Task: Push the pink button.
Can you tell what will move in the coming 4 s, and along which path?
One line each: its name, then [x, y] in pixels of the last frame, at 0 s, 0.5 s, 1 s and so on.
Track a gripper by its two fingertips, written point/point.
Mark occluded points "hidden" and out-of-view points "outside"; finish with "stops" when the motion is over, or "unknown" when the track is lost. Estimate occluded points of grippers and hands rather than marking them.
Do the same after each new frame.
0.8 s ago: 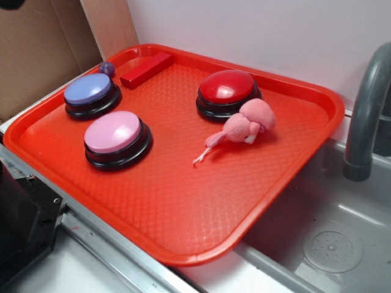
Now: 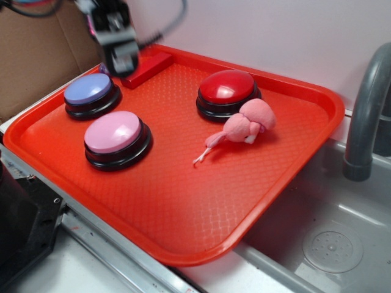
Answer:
robot's right gripper: [103, 49]/[121, 74] [118, 114]/[118, 149] [108, 111]/[114, 143] [118, 115]/[127, 143] [91, 63]/[102, 92] [82, 52]/[94, 77] [77, 37]/[92, 60] [69, 29]/[86, 51] [59, 16]/[78, 38]

